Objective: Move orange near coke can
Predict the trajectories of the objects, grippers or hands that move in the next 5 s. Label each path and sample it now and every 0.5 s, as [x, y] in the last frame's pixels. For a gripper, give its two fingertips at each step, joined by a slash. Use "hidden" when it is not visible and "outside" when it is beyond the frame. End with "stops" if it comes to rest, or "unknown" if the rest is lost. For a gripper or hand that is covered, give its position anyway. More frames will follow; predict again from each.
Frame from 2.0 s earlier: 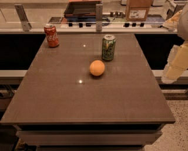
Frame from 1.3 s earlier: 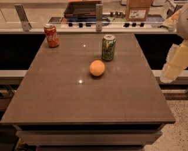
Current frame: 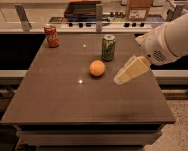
robot gripper with cream fingers: [117, 82]/[136, 39] [105, 84]/[124, 47] [100, 84]/[120, 51] [96, 81]/[118, 53] [93, 77]/[114, 52] [88, 77]/[108, 53] [85, 79]/[104, 57] [87, 76]/[102, 60] [90, 73]/[101, 63] stops

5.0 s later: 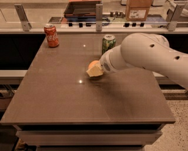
orange fruit: [96, 68] [95, 66] [92, 60] [89, 52] [86, 46] [82, 42] [77, 39] [75, 38] [71, 40] [65, 43] [60, 45]
robot gripper with cream fingers: [89, 73]/[100, 63] [88, 71]/[99, 61] [85, 66]/[96, 56] [83, 58]/[94, 48] [80, 52]/[90, 42] [76, 47]/[86, 37] [72, 44]/[82, 35] [70, 43]/[80, 34] [65, 44]/[75, 35] [60, 47]/[70, 38] [54, 50]/[64, 41]

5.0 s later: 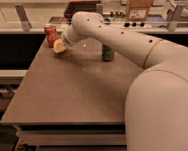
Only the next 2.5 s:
robot gripper with cream fingers: [54, 50]/[64, 41] [54, 51]/[64, 42] [56, 50]/[65, 41] [54, 53]/[65, 40] [53, 56]/[64, 39] [52, 58]/[64, 38]

